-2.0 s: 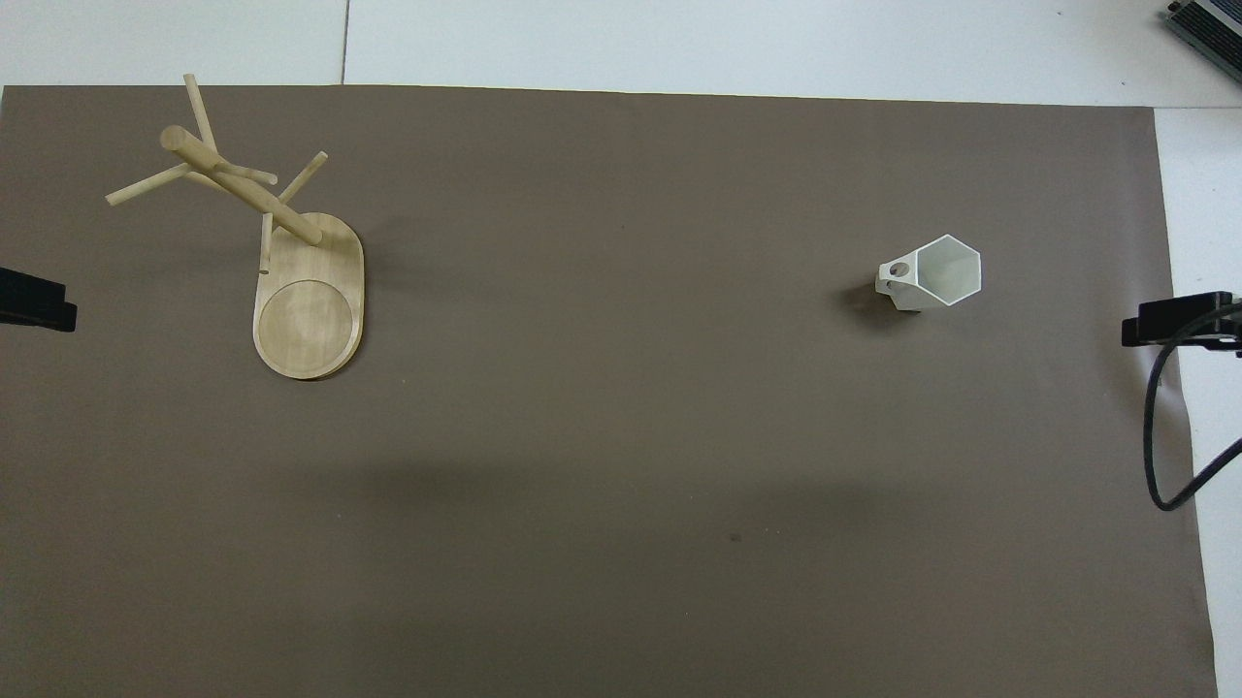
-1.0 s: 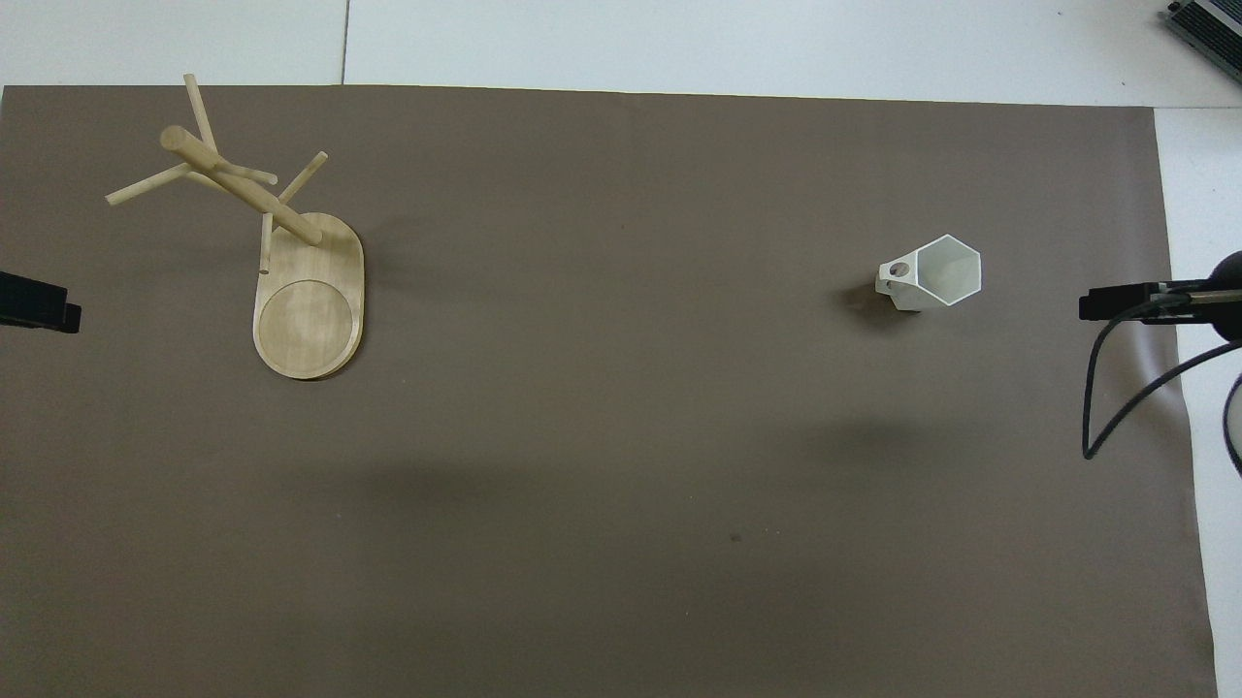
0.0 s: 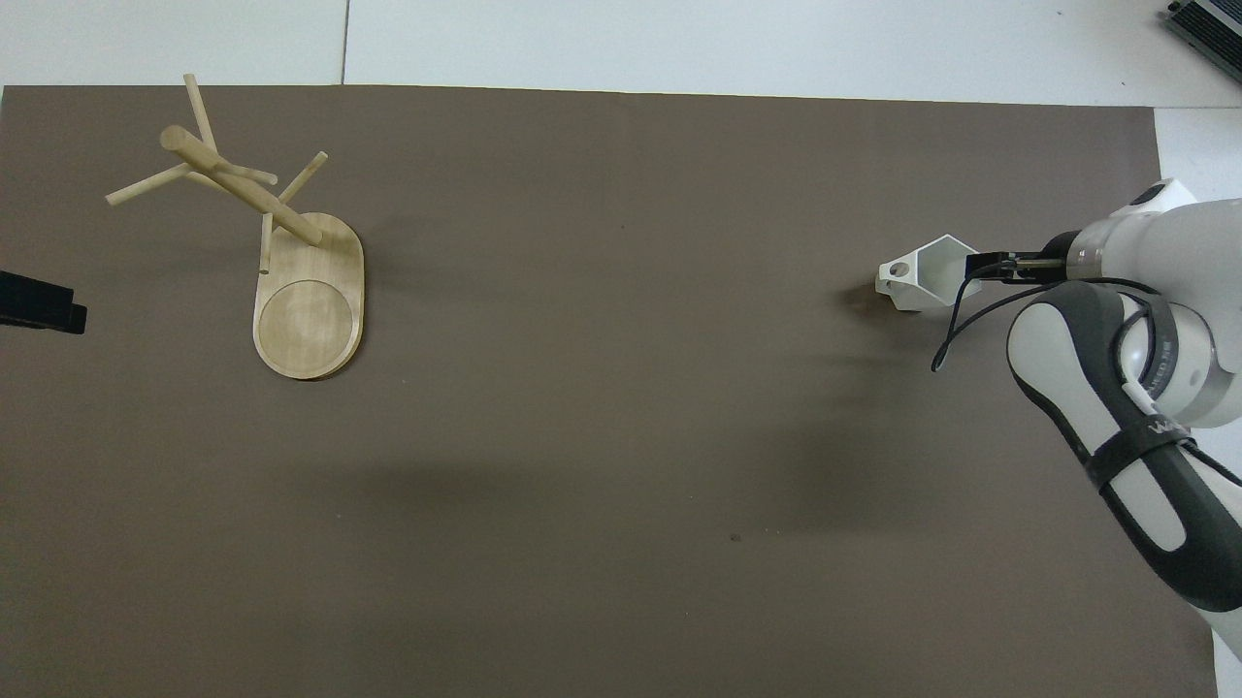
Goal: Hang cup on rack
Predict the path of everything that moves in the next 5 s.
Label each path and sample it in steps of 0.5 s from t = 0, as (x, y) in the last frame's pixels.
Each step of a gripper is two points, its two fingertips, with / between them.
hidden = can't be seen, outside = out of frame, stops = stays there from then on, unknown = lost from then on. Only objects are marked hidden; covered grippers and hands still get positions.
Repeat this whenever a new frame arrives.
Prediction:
white faceted cup: (930, 273) (930, 273) (929, 273) (926, 263) (880, 233) (704, 198) (614, 200) (516, 216) (474, 229) (467, 237) (461, 247)
left gripper: (85, 320)/(78, 310) (85, 320)/(78, 310) (85, 322)/(78, 312) (82, 326)/(74, 314) (92, 343)/(84, 327) (121, 380)/(106, 357) (166, 384)/(124, 350) (220, 376)/(153, 306) (280, 369)/(226, 288) (322, 361)/(288, 265) (376, 342)/(349, 245)
right gripper: (965, 266)/(974, 275) (947, 268)/(966, 277) (949, 269)/(959, 275) (952, 257)/(959, 263) (908, 235)/(916, 241) (737, 202)/(744, 209) (647, 206)/(655, 213) (553, 224)/(561, 231) (510, 236)/(518, 242) (504, 242)/(512, 248) (500, 251)/(507, 256)

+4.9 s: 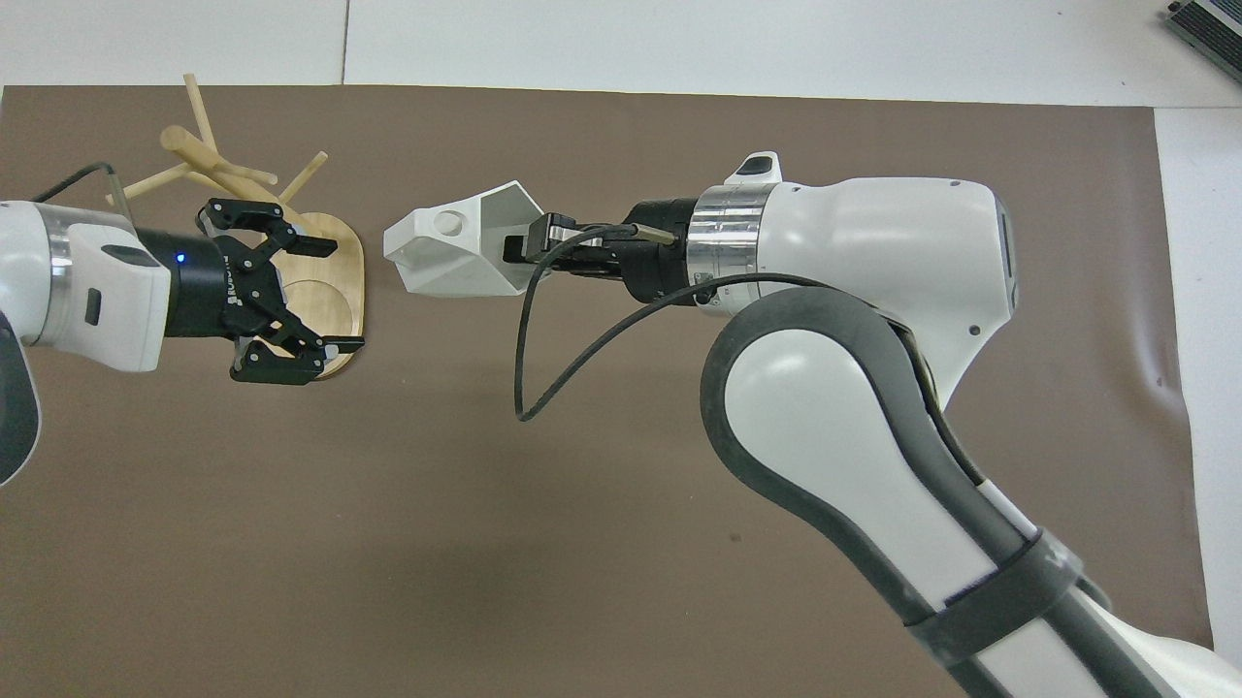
white faceted cup: (464, 244) (452, 254) (452, 262) (457, 262) (458, 266) (458, 265) (452, 256) (435, 242) (387, 223) (354, 212) (339, 195)
left gripper: (365, 343)/(338, 246) (408, 339)/(383, 240) (440, 330)/(413, 230) (456, 332)/(423, 231) (461, 326)/(426, 240) (462, 322)/(427, 242) (457, 316)/(422, 236) (439, 305)/(403, 225) (394, 288)/(346, 225) (372, 278)/(323, 234) (367, 257)/(322, 231)
right gripper: (503, 248)/(510, 254) (491, 258)/(499, 264) (491, 266)/(499, 271) (495, 268)/(503, 273) (497, 271)/(505, 275) (495, 270)/(505, 275) (483, 263)/(508, 277) (473, 257)/(510, 277) (578, 225)/(612, 245) (761, 248)/(785, 260) (939, 271)/(955, 278)

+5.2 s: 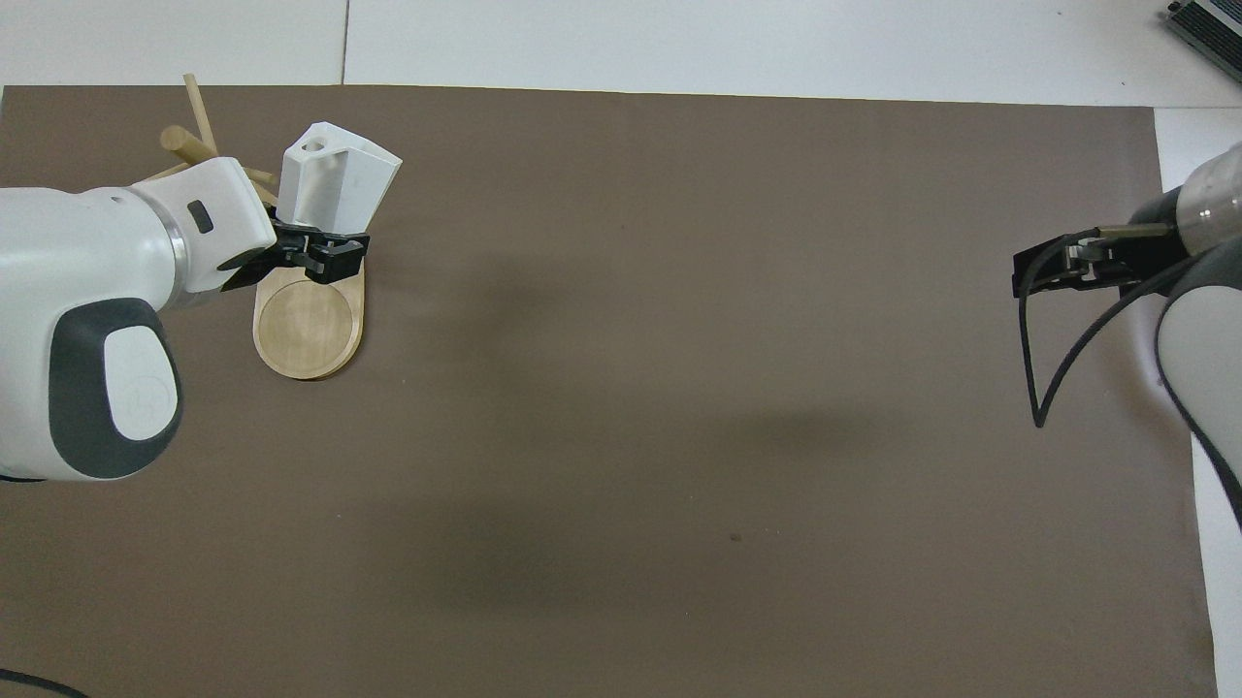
white faceted cup: (338, 184) (330, 173) (322, 169) (316, 166) (309, 163) (305, 174) (291, 179) (283, 181) (278, 188) stops
left gripper: (369, 242)/(326, 225) (366, 232)/(330, 217) (362, 228)/(330, 214) (359, 222)/(331, 211) (357, 216)/(332, 208) (359, 220)/(331, 213) (347, 217)/(320, 211) (341, 216)/(314, 212) (336, 221)/(311, 216) (339, 217)/(316, 225) (319, 248)/(302, 249)
right gripper: (1013, 275)/(1027, 281) (1106, 280)/(1117, 285) (1131, 286)/(1143, 290) (1139, 293)/(1150, 297) (1149, 301)/(1159, 305) stops

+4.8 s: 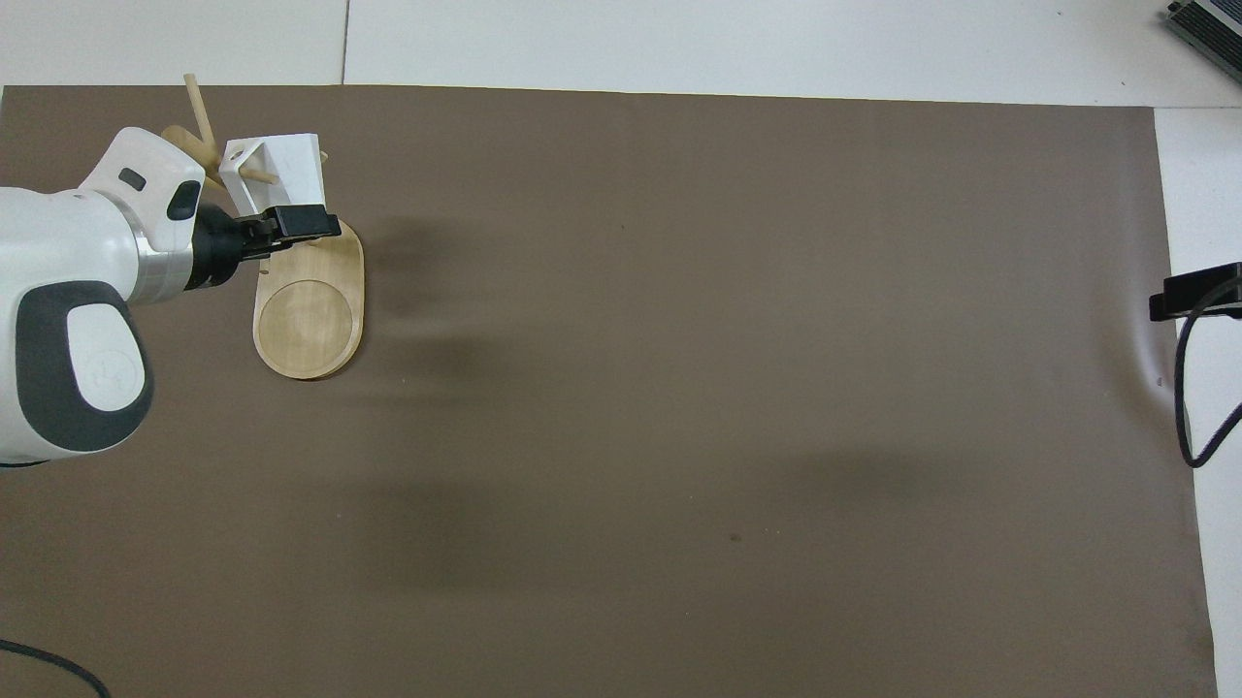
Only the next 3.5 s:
left gripper: (340, 225)/(320, 231) (288, 284)/(272, 278) (168, 318)/(159, 307) (153, 336)/(144, 321) (157, 356)/(147, 339) (142, 354)/(132, 339) (120, 352)/(111, 335) (120, 351)/(111, 335)

